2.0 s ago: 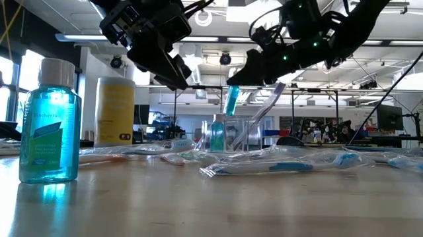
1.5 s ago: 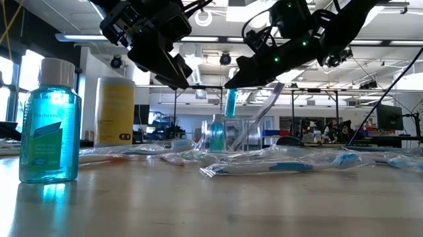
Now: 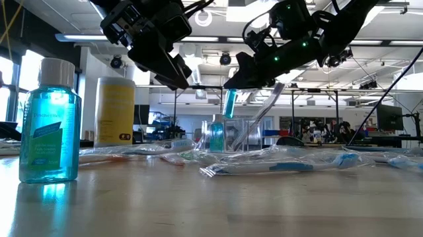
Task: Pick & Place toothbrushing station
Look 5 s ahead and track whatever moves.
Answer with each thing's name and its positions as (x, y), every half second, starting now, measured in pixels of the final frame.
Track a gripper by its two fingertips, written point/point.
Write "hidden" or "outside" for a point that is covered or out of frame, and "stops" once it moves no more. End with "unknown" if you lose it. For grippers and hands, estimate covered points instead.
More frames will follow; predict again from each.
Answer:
small blue mouthwash bottle: (231, 99) (231, 99) (232, 103) (221, 119) (223, 125) (225, 131) (227, 134) stops
robot's left gripper: (185, 86)/(176, 78) (184, 86)/(175, 77) (184, 86)/(175, 77) (179, 92)/(170, 84) (175, 99)/(166, 91) (173, 100)/(164, 92) (163, 118)/(153, 114) (159, 138)/(148, 137) (156, 143)/(148, 143) (151, 156)/(143, 155) (152, 159)/(146, 159)
robot's right gripper: (225, 86)/(228, 87) (225, 87)/(229, 87) (227, 92)/(230, 93) (213, 106)/(218, 106) (212, 103)/(218, 103) (213, 52)/(218, 53) (225, 48)/(226, 49) stops

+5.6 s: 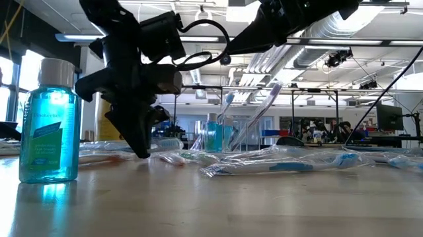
small blue mouthwash bottle: (227, 134) (227, 134) (227, 134) (227, 134) (227, 134) (227, 134) (227, 134) (227, 134) (225, 134) (221, 134) (217, 134)
clear plastic organizer: (227, 135) (227, 135) (227, 135) (227, 135) (227, 135) (227, 135) (227, 135) (227, 135) (225, 135) (222, 135) (219, 135)
wrapped gray toothbrush: (131, 146) (135, 120) (139, 76) (135, 23) (154, 47) (174, 57) (189, 69) (201, 88) (205, 100) (202, 106) (199, 112)
wrapped blue toothbrush: (213, 122) (213, 122) (213, 122) (213, 122) (213, 122) (213, 122) (213, 122) (213, 122) (210, 122) (206, 122) (202, 122)
robot's left gripper: (143, 156)/(142, 156) (152, 132)/(152, 132) (160, 84)/(159, 84) (147, 18)/(147, 18) (175, 38)/(175, 38) (186, 32)/(186, 32) (201, 52)/(200, 52) (215, 72)/(215, 72) (215, 86)/(215, 86) (212, 94)/(211, 93) (212, 99)/(211, 98)
robot's right gripper: (227, 49)/(227, 53) (237, 43)/(237, 44) (264, 37)/(262, 35) (267, 41)/(268, 39) (259, 47)/(262, 46) (257, 49)/(260, 48) (258, 60)/(261, 59) (258, 64)/(259, 64) (257, 64)/(258, 64) stops

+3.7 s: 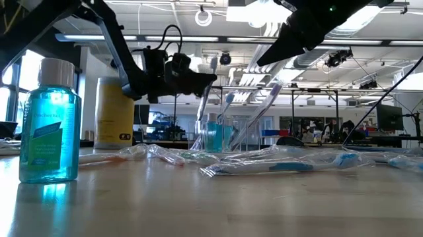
small blue mouthwash bottle: (227, 134) (223, 134) (220, 134) (217, 134) stops
clear plastic organizer: (227, 135) (224, 135) (221, 135) (218, 135) stops
wrapped gray toothbrush: (206, 96) (203, 102) (201, 108) (198, 114) (198, 116) stops
wrapped blue toothbrush: (213, 122) (209, 122) (205, 122) (201, 122) stops
robot's left gripper: (216, 78)/(216, 78) (212, 91)/(211, 91) (213, 97)/(212, 96) (211, 101)/(210, 100) (211, 104)/(210, 102) (211, 104)/(210, 102) (211, 105)/(209, 103) (213, 107)/(206, 99) (206, 101)/(200, 92) (201, 83)/(194, 73) (192, 59)/(183, 49)
robot's right gripper: (258, 64)/(259, 64) (257, 63)/(258, 63) (256, 62)/(257, 62) (255, 61)/(257, 62) (255, 61)/(257, 62) (256, 62)/(257, 62) (254, 65)/(256, 66) (255, 66)/(256, 66) (257, 69)/(258, 69) (258, 70)/(259, 70) (276, 84)/(276, 83)

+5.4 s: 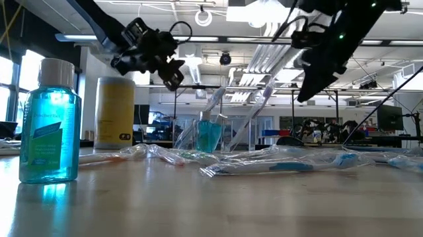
wrapped green toothbrush: (291, 151) (291, 151) (291, 151) (291, 151) (291, 151) (293, 127) (298, 88) (302, 49) (306, 34) (306, 31) (299, 36)
robot's left gripper: (183, 62)/(174, 48) (164, 54)/(151, 38) (149, 38)/(129, 19) (167, 52)/(147, 32) (175, 71)/(159, 55) (157, 70)/(136, 50) (146, 63)/(119, 36) (148, 57)/(118, 30) (221, 52)/(216, 44) (252, 14)/(252, 4) (268, 11)/outside
robot's right gripper: (299, 102)/(303, 101) (287, 114)/(295, 115) (280, 134)/(289, 134) (274, 143)/(284, 142) (275, 151)/(286, 151) (286, 155)/(287, 155) (308, 119)/(308, 119) (295, 47)/(296, 48) (303, 14)/(302, 14) (294, 7)/(294, 7) (284, 24)/(284, 24)

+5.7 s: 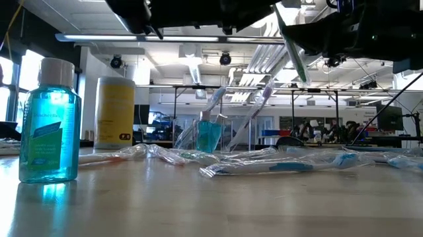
wrapped green toothbrush: (290, 42) (289, 45) (281, 47) (248, 47) (191, 51) (179, 87) (181, 104) (185, 110) (192, 110) stops
robot's left gripper: (275, 11)/outside (276, 15)/(284, 6) (280, 15)/(280, 15) (255, 23)/(255, 22) (186, 25)/(186, 25) (186, 68)/(186, 67) (191, 96)/(191, 95) (190, 94)/(191, 89) (180, 69)/(181, 64) (96, 40)/(97, 30) (36, 46)/(42, 38)
robot's right gripper: (281, 31)/(280, 31) (280, 34)/(279, 34) (278, 38)/(277, 39) (278, 40)/(277, 43) (279, 48)/(277, 51) (279, 48)/(277, 53) (275, 56)/(276, 62) (276, 63)/(276, 67) stops

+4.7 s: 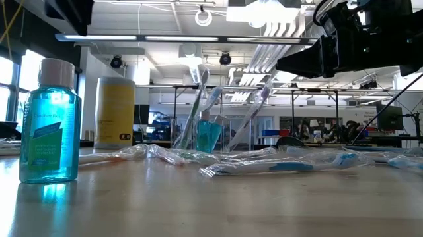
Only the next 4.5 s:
robot's left gripper: (83, 36)/(88, 26) (2, 51)/(8, 44) outside outside outside outside outside outside outside outside

